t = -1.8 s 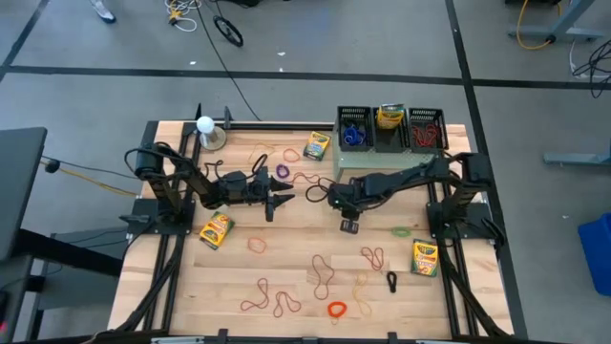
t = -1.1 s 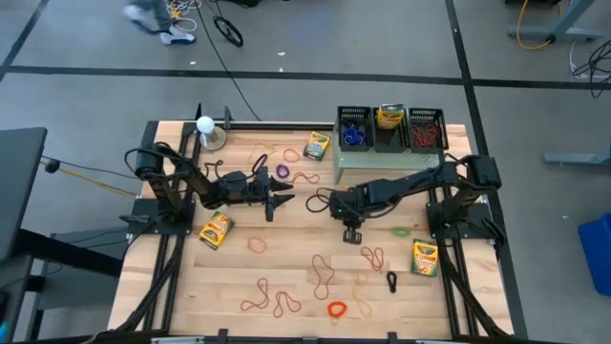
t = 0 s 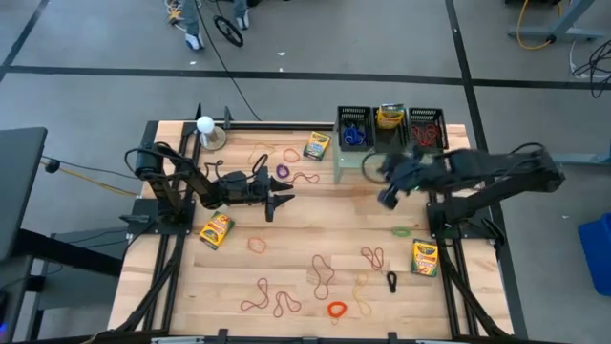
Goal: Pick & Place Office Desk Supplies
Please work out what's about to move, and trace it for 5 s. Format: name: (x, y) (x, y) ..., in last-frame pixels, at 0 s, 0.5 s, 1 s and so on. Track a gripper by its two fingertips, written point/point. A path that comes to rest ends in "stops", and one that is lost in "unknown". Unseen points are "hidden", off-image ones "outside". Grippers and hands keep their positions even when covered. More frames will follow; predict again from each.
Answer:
robot's left gripper: (293, 188)/(295, 196) (293, 188)/(295, 196) (294, 189)/(295, 198) (294, 190)/(295, 199) (294, 190)/(295, 199) (295, 189)/(297, 198) (295, 189)/(297, 198) (296, 190)/(297, 198) (296, 206)/(296, 213) (261, 249)/(261, 252) (215, 245)/(215, 253)
robot's right gripper: (379, 169)/(379, 169) (423, 119)/(423, 119) (436, 113)/(436, 113) (434, 121)/(440, 117) (418, 138)/(422, 135) (374, 179)/(375, 178) (367, 231)/(367, 230) (355, 257)/(355, 256) (346, 247)/(347, 240) (325, 221)/(325, 219) (326, 223)/(326, 222)

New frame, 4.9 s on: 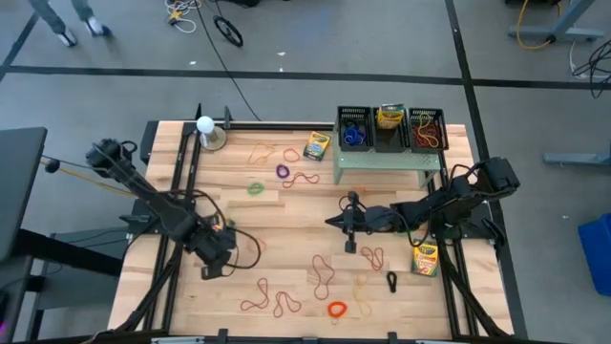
yellow crayon box: (217, 230) (217, 230) (218, 231) (235, 229) (289, 215) (326, 214) (331, 231) (333, 237) (334, 238) (334, 238) (330, 230)
robot's left gripper: (221, 250)/(222, 256) (214, 238)/(212, 248) (213, 240)/(212, 243) (236, 245)/(236, 245) (294, 217)/(294, 217) (322, 205)/(322, 205) (334, 204)/(334, 204) (331, 214)/(331, 214) (318, 218)/(318, 223) (312, 218)/(312, 219) (301, 199)/(301, 199)
robot's right gripper: (325, 222)/(325, 222) (326, 224)/(326, 223) (326, 224)/(326, 223) (326, 224)/(326, 223) (326, 224)/(326, 224) (333, 228)/(333, 226) (341, 228)/(349, 215) (334, 238)/(343, 222) (346, 255)/(354, 251) (341, 253)/(349, 250) (347, 236)/(347, 236)

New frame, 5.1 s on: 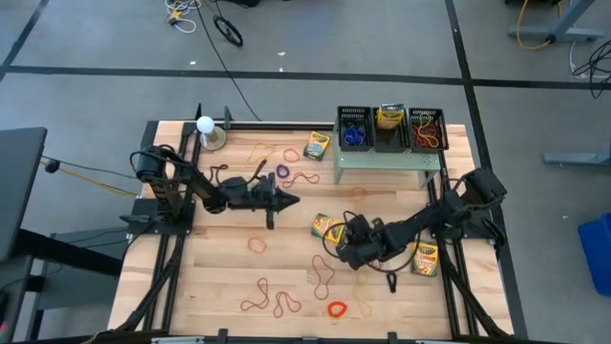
robot's left gripper: (300, 199)/(300, 199) (302, 207)/(302, 208) (304, 204)/(304, 205) (303, 204)/(304, 206) (303, 205)/(304, 206) (303, 206)/(303, 213) (301, 204)/(302, 216) (300, 205)/(301, 218) (300, 205)/(301, 217) (300, 204)/(301, 215) (311, 209)/(311, 220)
robot's right gripper: (346, 234)/(347, 233) (346, 231)/(351, 229) (342, 232)/(347, 230) (339, 231)/(344, 230) (341, 228)/(342, 228) (341, 222)/(341, 222) (331, 220)/(331, 220) (329, 223)/(337, 219) (328, 221)/(329, 220) (328, 214)/(328, 214) (326, 214)/(326, 214)

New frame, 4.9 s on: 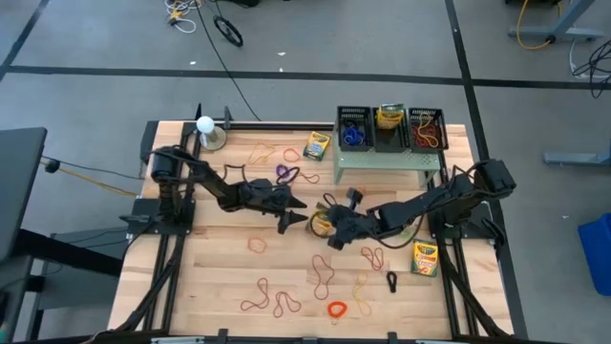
yellow crayon box: (322, 221) (322, 221) (323, 222) (321, 222) (318, 223) (322, 223) (335, 200) (352, 174) (369, 150) (387, 125) (386, 126)
robot's left gripper: (307, 207)/(308, 218) (320, 216)/(320, 227) (321, 219)/(321, 224) (321, 222)/(321, 229) (321, 223)/(321, 230) (320, 222)/(319, 231) (307, 209)/(307, 222) stops
robot's right gripper: (326, 213)/(326, 213) (326, 214)/(326, 214) (325, 220)/(327, 216) (323, 219)/(328, 205) (323, 227)/(324, 216) (324, 228)/(325, 221) (336, 208)/(336, 202) (378, 130)/(379, 123) (390, 124)/(391, 117) stops

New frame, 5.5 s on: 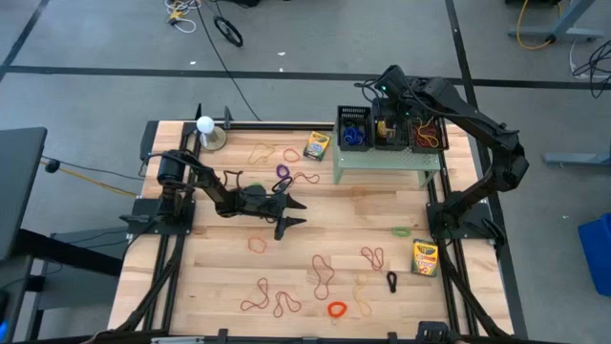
yellow crayon box: (386, 126) (387, 126) hidden hidden hidden hidden hidden (391, 116) stops
robot's right gripper: (389, 119)/(391, 108) (388, 120)/(389, 109) (397, 127)/(399, 122) (388, 139)/(388, 139) (389, 135)/(389, 135) (389, 131)/(389, 131) (389, 130)/(389, 129) (394, 126)/(395, 125) (367, 170)/(367, 170) (364, 215)/(364, 214) (373, 259)/(379, 254)

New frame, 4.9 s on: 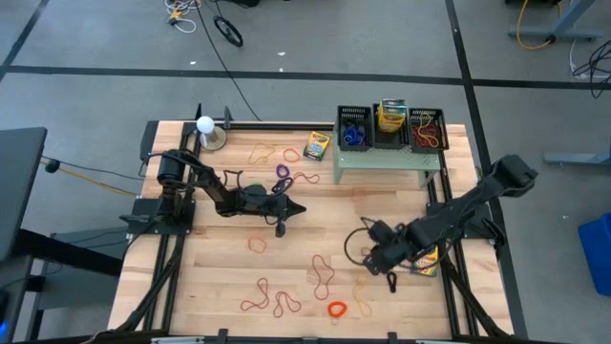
red rubber band: (372, 258) (372, 258) (371, 253) (367, 231) (374, 204) (392, 177) hidden (424, 123) (423, 126) (422, 129) (421, 131)
robot's right gripper: (372, 253)/(377, 249) (371, 267)/(379, 259) (375, 261)/(375, 261) (368, 240)/(368, 239) (364, 204)/(365, 204) (391, 161)/(391, 160) (428, 129)/(428, 129) (437, 118)/(437, 118) (432, 121)/(435, 119) (438, 128)/(443, 125) (424, 132)/(424, 131)

